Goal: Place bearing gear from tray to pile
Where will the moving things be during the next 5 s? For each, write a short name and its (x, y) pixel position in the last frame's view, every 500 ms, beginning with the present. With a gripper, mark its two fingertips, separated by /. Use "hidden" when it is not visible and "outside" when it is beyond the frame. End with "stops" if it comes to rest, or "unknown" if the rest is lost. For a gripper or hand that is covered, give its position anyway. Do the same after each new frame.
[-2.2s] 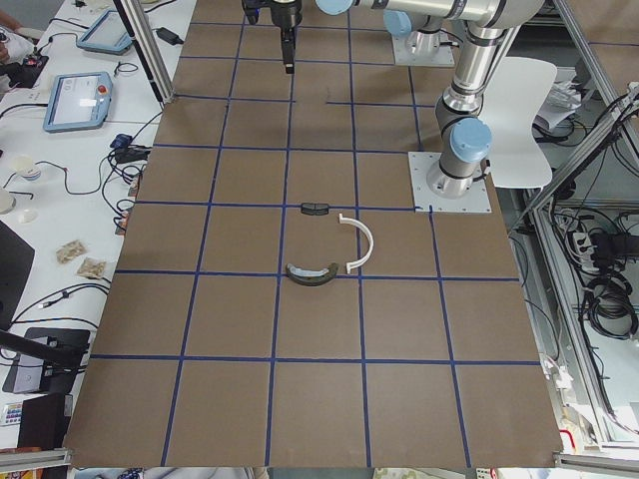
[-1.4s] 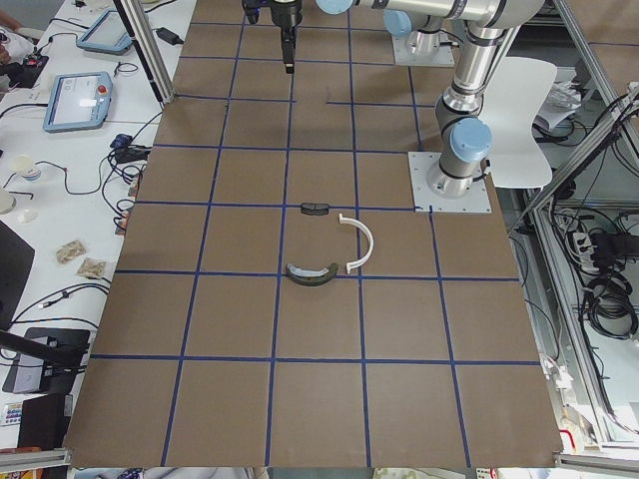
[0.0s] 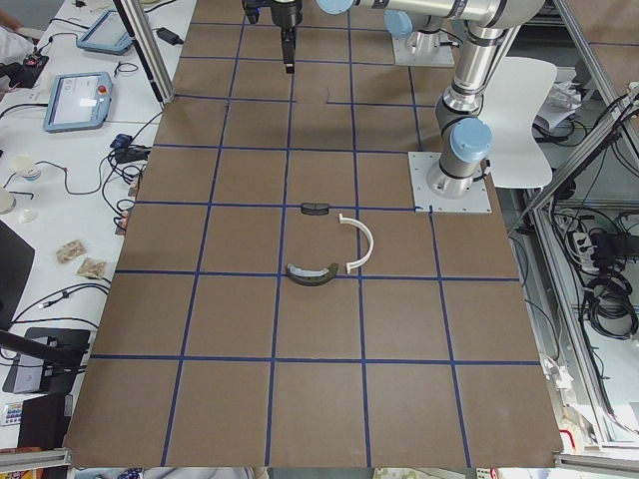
small black bearing gear: hidden hidden hidden hidden (277, 68) (281, 81) (285, 97) stops
robot's left gripper: (291, 73)/(291, 53) (291, 73)/(291, 53) (291, 73)/(291, 53) (291, 73)/(291, 53) (291, 73)/(291, 53) (291, 73)/(291, 53) (291, 73)/(291, 53) (291, 73)/(291, 53) (278, 77)/(278, 57) (280, 100)/(281, 82) (287, 109)/(286, 91)
robot's right gripper: outside outside outside outside (273, 49)/(276, 47) (281, 89)/(283, 87) (284, 94)/(290, 89) (275, 63)/(286, 50) (274, 7)/outside outside outside

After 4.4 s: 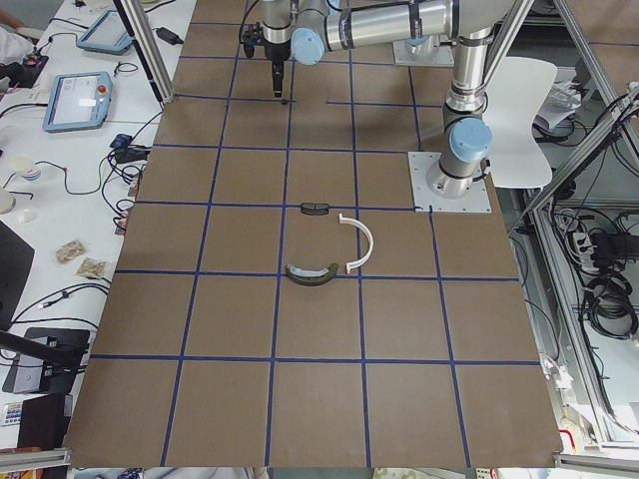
small black bearing gear: (285, 102) (285, 102) (285, 102) (285, 102) (285, 102) (285, 102) (284, 102) (281, 108) (291, 154) (302, 200) (311, 224)
small black bearing gear: hidden hidden hidden hidden hidden hidden hidden hidden hidden (287, 1) (287, 25)
robot's left gripper: (279, 97)/(279, 78) (287, 110)/(287, 92) (287, 106)/(285, 89) (285, 106)/(283, 91) (286, 109)/(285, 95) (287, 108)/(287, 101) (287, 106)/(287, 101) (279, 110)/(279, 105) (276, 137)/(277, 131) (298, 198)/(299, 191) (323, 237)/(323, 229)
robot's right gripper: outside outside outside outside outside outside outside outside outside outside (284, 29)/(288, 26)

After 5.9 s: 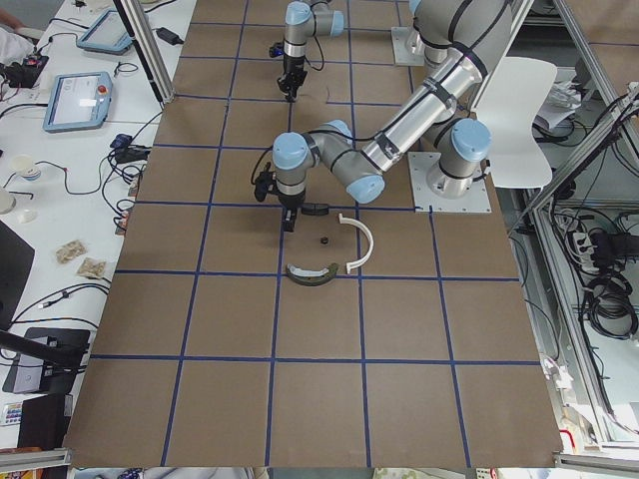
small black bearing gear: (291, 99) hidden hidden hidden (292, 102) (292, 102) (292, 102) (291, 101) (291, 101) (287, 105) (280, 113)
robot's left gripper: (293, 230)/(297, 210) (279, 179)/(285, 159) (285, 138)/(287, 119) (290, 113)/(290, 96) (291, 104)/(291, 89) (293, 105)/(293, 92) (293, 106)/(293, 94) (291, 107)/(291, 96) (291, 105)/(291, 99) (290, 101)/(290, 97) (281, 105)/(282, 101)
robot's right gripper: (288, 99)/(294, 96) (280, 70)/(293, 60) (286, 9)/outside outside outside stops

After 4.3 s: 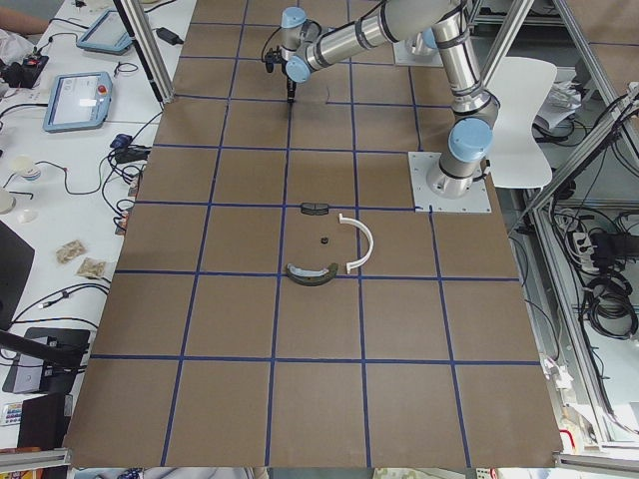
small black bearing gear: (291, 101) (283, 110) (277, 121) (293, 176) (315, 220) (323, 238) stops
robot's left gripper: (291, 103)/(291, 99) (285, 100)/(286, 96) (278, 122)/(279, 118) (295, 181)/(296, 176) (323, 227)/(324, 221) (330, 234)/(330, 228) (325, 233)/(325, 226) (320, 236)/(320, 229) (315, 237)/(315, 223) (296, 199)/(298, 176) (291, 120)/(289, 100)

